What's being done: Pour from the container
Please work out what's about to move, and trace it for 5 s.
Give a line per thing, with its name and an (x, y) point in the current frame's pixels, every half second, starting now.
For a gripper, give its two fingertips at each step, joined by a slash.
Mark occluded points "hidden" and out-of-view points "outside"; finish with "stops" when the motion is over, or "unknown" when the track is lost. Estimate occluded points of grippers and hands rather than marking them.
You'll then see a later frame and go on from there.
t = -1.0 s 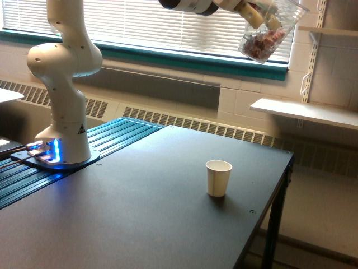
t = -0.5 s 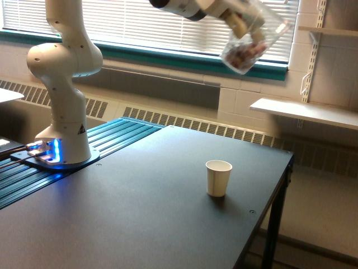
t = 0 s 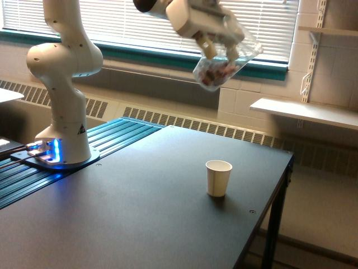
clear plastic cup: (227, 57) (218, 85) (220, 104) (212, 112) (205, 120) (201, 129) (200, 135) (203, 133) (204, 133) (206, 140) (206, 145)
red wrapped candies: (216, 75) (206, 99) (211, 113) (203, 119) (197, 125) (193, 133) (192, 138) (197, 137) (202, 138) (207, 149) (215, 171)
white robot gripper: (211, 57)/(233, 59) (202, 86)/(224, 85) (211, 106)/(224, 103) (203, 116)/(216, 110) (196, 125)/(209, 118) (191, 135)/(205, 127) (189, 140)/(205, 131) (190, 138)/(207, 128) (190, 137)/(208, 127) (191, 141)/(209, 132) (191, 146)/(209, 137)

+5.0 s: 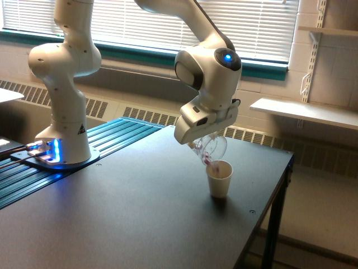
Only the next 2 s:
clear plastic cup: (206, 145) (208, 145) (209, 144) (209, 139) (208, 132)
white paper cup: (219, 179) (222, 179) (223, 179) (224, 180) (227, 181)
red wrapped candies: (215, 171) (220, 178) (222, 181) (224, 182) (226, 184)
white robot gripper: (191, 146)/(209, 137) (193, 146)/(210, 136) (195, 145)/(211, 135) (195, 140)/(212, 131) (194, 135)/(211, 126)

